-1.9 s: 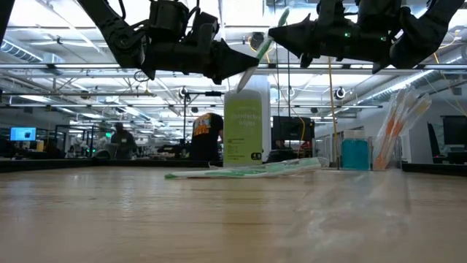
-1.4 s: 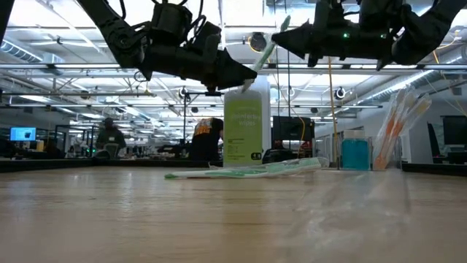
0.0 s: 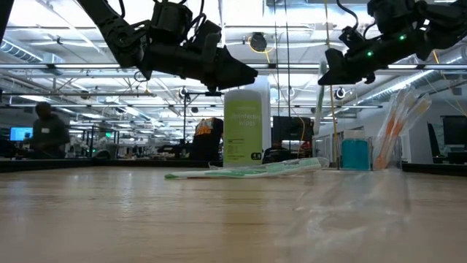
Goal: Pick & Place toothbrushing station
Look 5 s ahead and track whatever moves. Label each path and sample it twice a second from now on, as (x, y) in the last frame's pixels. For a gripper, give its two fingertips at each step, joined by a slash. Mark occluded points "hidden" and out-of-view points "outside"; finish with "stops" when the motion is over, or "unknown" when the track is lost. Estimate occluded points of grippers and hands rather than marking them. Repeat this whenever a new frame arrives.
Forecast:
green and white toothbrush: (320, 98) (328, 98) (325, 114) (322, 127) (325, 131) (322, 135) (318, 139) stops
robot's left gripper: (255, 80)/(257, 74) (254, 83)/(256, 76) (254, 82)/(256, 76) (254, 83)/(256, 77) (254, 84)/(256, 79) (254, 84)/(256, 79) (253, 85)/(256, 80) (225, 124)/(222, 122) (204, 169)/(197, 171) (199, 182)/(193, 185) (200, 169)/(196, 175)
robot's right gripper: (320, 84)/(321, 84) (329, 88)/(329, 88) (324, 100)/(324, 100) (318, 114)/(319, 114) (323, 118)/(323, 118) (319, 115)/(327, 115) (310, 102)/(321, 104) (309, 80)/(318, 84) (306, 72)/(314, 77) (303, 66)/(311, 71) (303, 66)/(311, 71)

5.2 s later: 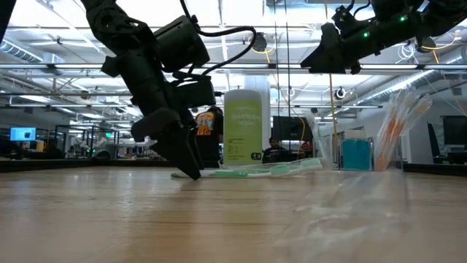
green and white toothbrush: (231, 173) (231, 173) (237, 139) (248, 74) (249, 72) (248, 57) (250, 30) (250, 34) (250, 37) (250, 38) (251, 45)
wrapped green toothbrush: (277, 167) (278, 167) (287, 139) (311, 92) (299, 134) (286, 167) stops
robot's left gripper: (198, 175)/(193, 179) (197, 180)/(195, 182) (200, 155)/(199, 155) (220, 80)/(220, 79) (205, 113)/(205, 113) (234, 62)/(234, 62) (234, 50)/(234, 49) (233, 55)/(233, 55) (233, 56)/(233, 56) (233, 57)/(233, 56) (235, 62)/(236, 58)
robot's right gripper: (303, 66)/(311, 71) (303, 66)/(311, 71) (303, 66)/(311, 71) (303, 66)/(311, 72) (304, 67)/(311, 72) (302, 64)/(308, 70) (282, 51)/(282, 60) (267, 18)/(266, 32) (256, 16)/(256, 27) (255, 17)/(255, 20) (255, 27)/(255, 27)

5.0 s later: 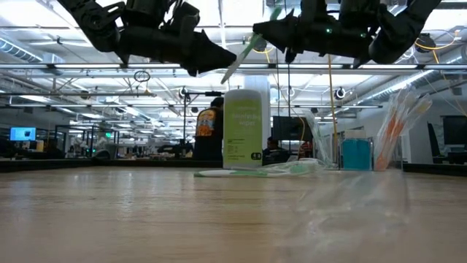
green and white toothbrush: (251, 45) (287, 76) (316, 102) (321, 104) (319, 122) (314, 132) (314, 136) (314, 140) stops
robot's left gripper: (235, 62)/(236, 58) (233, 68)/(235, 61) (231, 73)/(234, 66) (230, 75)/(233, 68) (230, 75)/(233, 69) (230, 76)/(233, 69) (230, 76)/(233, 69) (230, 77)/(232, 71) (226, 113)/(223, 109) (220, 173)/(215, 178) (219, 182)/(216, 184)
robot's right gripper: (255, 27)/(255, 27) (289, 65)/(289, 65) (312, 93)/(312, 93) (320, 88)/(320, 88) (311, 114)/(312, 114) (307, 120)/(307, 120) (309, 122)/(312, 122) (305, 105)/(315, 106) (290, 66)/(295, 72) (287, 58)/(291, 65) (287, 58)/(291, 65)

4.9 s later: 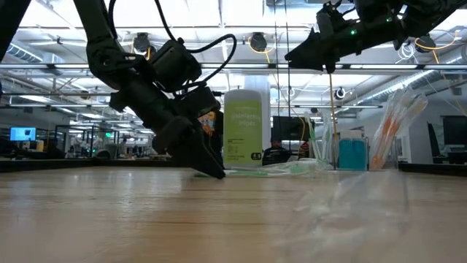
wrapped green toothbrush: (252, 172) (245, 172) (246, 113) (239, 101) (219, 183) (219, 183) (219, 181) (221, 178) (226, 174) (237, 176) (257, 177)
robot's left gripper: (218, 182)/(214, 185) (217, 181)/(216, 182) (217, 107)/(217, 107) (223, 42)/(223, 42) (216, 79)/(216, 79) (222, 144)/(220, 141) (220, 155)/(200, 134) (180, 209)/(164, 198) (176, 142)/(177, 148) (169, 173)/(171, 173) (228, 155)/(229, 155)
robot's right gripper: (287, 58)/(291, 65) (288, 60)/(291, 67) (288, 61)/(291, 67) (292, 73)/(296, 78) (295, 78)/(294, 85) (285, 88)/(283, 93) (281, 78)/(280, 85) (279, 68)/(277, 76) stops

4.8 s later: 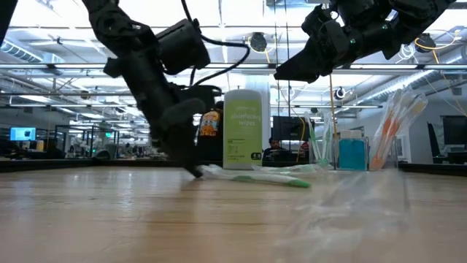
wrapped green toothbrush: (255, 177) (261, 177) (262, 177) (265, 176) (267, 176) (234, 173) (222, 172) (219, 172) (194, 174) (167, 172) (158, 172)
robot's left gripper: (199, 177)/(199, 177) (252, 136)/(253, 134) (220, 162)/(220, 162) (231, 162)/(231, 162) (238, 185)/(239, 185) (206, 183)/(206, 183) (246, 134)/(246, 133) (254, 168)/(255, 168) (212, 185)/(212, 184) (159, 142)/(159, 142) (159, 154)/(164, 156)

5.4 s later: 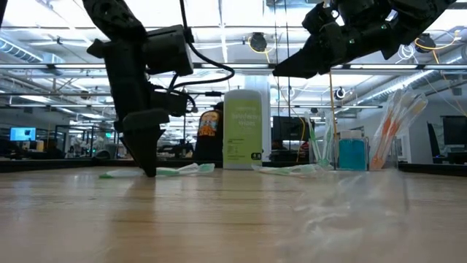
wrapped green toothbrush: (158, 172) (161, 171) (210, 99) (247, 51) (250, 52) (250, 49) (251, 46) (259, 56) (296, 80) (312, 110) (317, 128)
robot's left gripper: (145, 176)/(149, 180) (148, 177)/(148, 177) (200, 96)/(200, 96) (246, 58)/(246, 57) (246, 64)/(247, 64) (248, 59)/(248, 58) (248, 58)/(249, 57) (250, 55)/(253, 48) (249, 56)/(254, 45) (248, 60)/(252, 50) (247, 63)/(251, 54)
robot's right gripper: (277, 66)/(275, 71) (277, 66)/(275, 71) (283, 80)/(285, 83) (272, 51)/(274, 59) (261, 30)/(262, 42) (257, 26)/(258, 34) (258, 25)/(258, 26) (262, 36)/(262, 36) (290, 62)/(291, 63) (314, 94)/(314, 94) (310, 116)/(311, 116)

